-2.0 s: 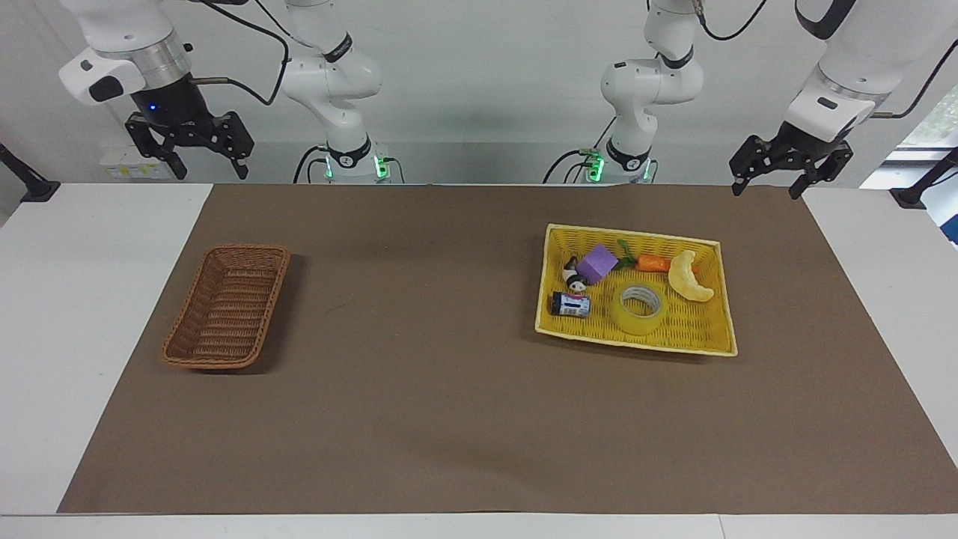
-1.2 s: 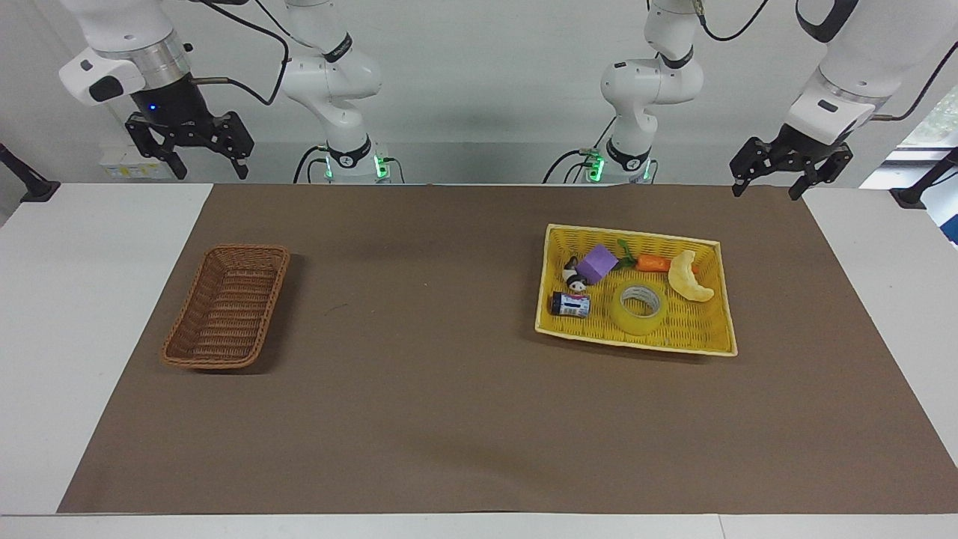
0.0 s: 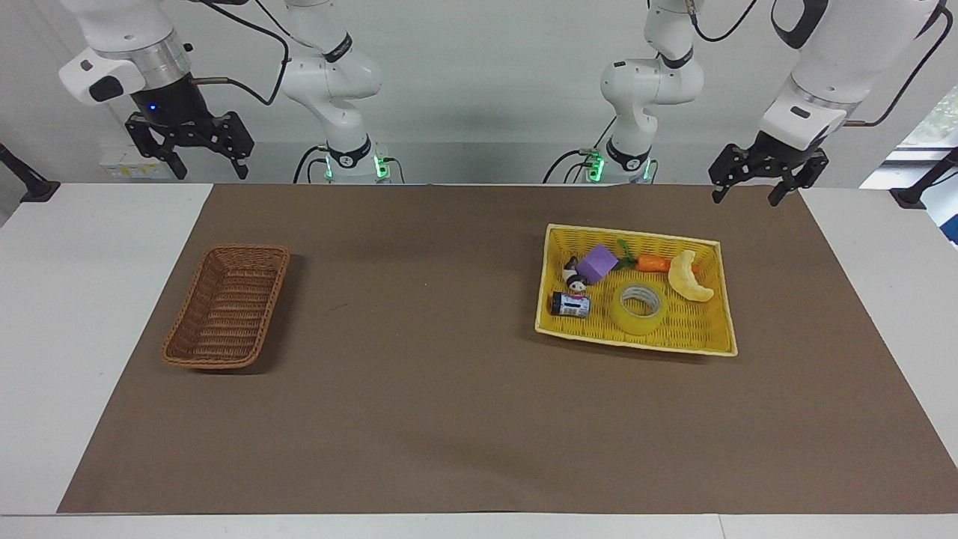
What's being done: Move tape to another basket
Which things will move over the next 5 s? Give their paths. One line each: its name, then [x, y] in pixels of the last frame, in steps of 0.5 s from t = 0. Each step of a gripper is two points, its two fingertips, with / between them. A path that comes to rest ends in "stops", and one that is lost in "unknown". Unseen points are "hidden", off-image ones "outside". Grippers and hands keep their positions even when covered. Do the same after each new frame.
yellow tape roll: [639, 308] [639, 308] [639, 308] [639, 308] [639, 306] [649, 292] [623, 290] [556, 278] [505, 264] [511, 265] [498, 248]
robot's left gripper: [718, 200]/[771, 202] [703, 236]/[752, 237] [683, 273]/[727, 273] [643, 311]/[681, 310] [652, 312]/[661, 312] [664, 298]/[674, 298] [642, 295]/[651, 293] [570, 286]/[580, 285] [511, 275]/[519, 277] [519, 278]/[527, 280] [517, 264]/[524, 266]
robot's right gripper: [185, 175]/[242, 175] [185, 175]/[242, 175] [185, 175]/[242, 175] [185, 175]/[242, 175] [185, 175]/[242, 175] [185, 175]/[242, 175] [185, 175]/[242, 175] [185, 175]/[242, 175] [185, 175]/[242, 175] [200, 176]/[256, 174] [301, 204]/[354, 195]

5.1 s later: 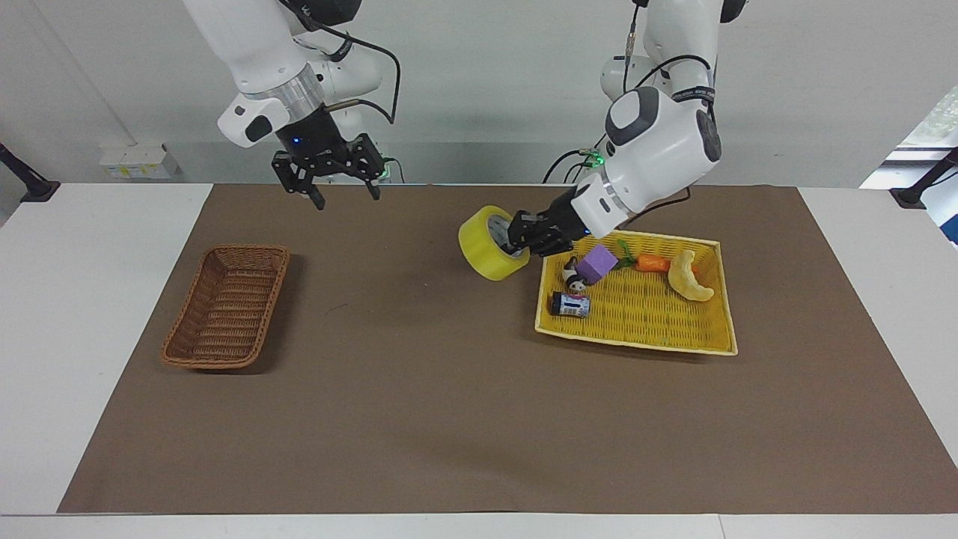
yellow tape roll: [493, 243] [449, 225] [425, 216] [408, 222] [381, 227] [344, 235] [284, 272] [230, 295] [213, 319] [220, 316] [228, 312]
robot's left gripper: [504, 257]/[512, 260] [459, 239]/[467, 243] [434, 228]/[442, 232] [424, 230]/[433, 234] [431, 206]/[459, 222] [522, 248]/[553, 254] [626, 278]/[665, 274] [692, 251]/[743, 253] [721, 223]/[772, 224] [726, 219]/[775, 222] [727, 213]/[777, 218]
robot's right gripper: [323, 205]/[374, 196] [374, 205]/[417, 189] [386, 227]/[428, 205] [400, 222]/[423, 209] [401, 223]/[406, 221] [366, 229]/[366, 229] [306, 271]/[306, 271] [245, 289]/[245, 289] [230, 314]/[230, 314] [237, 314]/[237, 314] [234, 311]/[245, 308]

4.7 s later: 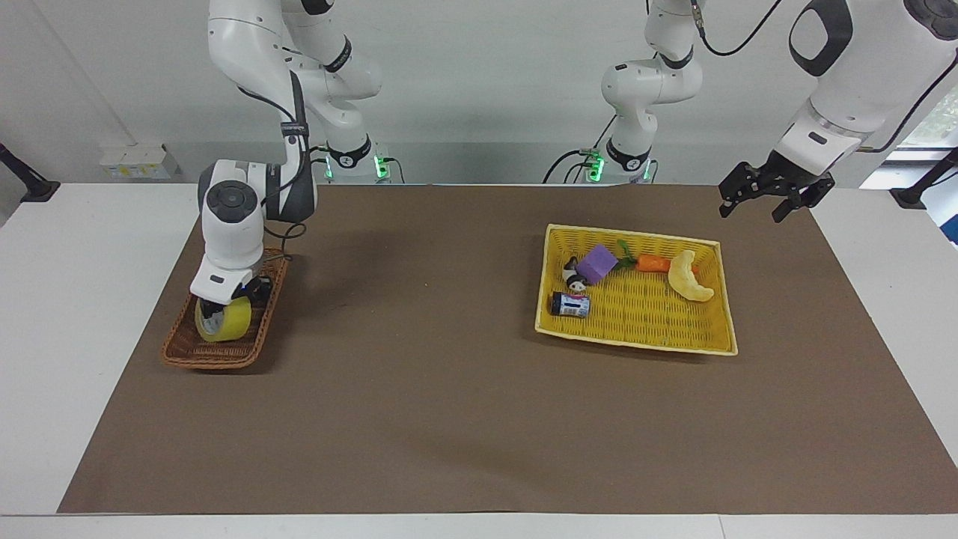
robot's right gripper: [238, 312]/[239, 312] [223, 311]/[251, 302] [230, 282]/[279, 273] [270, 263]/[319, 263] [281, 235]/[330, 241] [230, 178]/[282, 188] [222, 171]/[273, 181] [222, 166]/[274, 175] stops

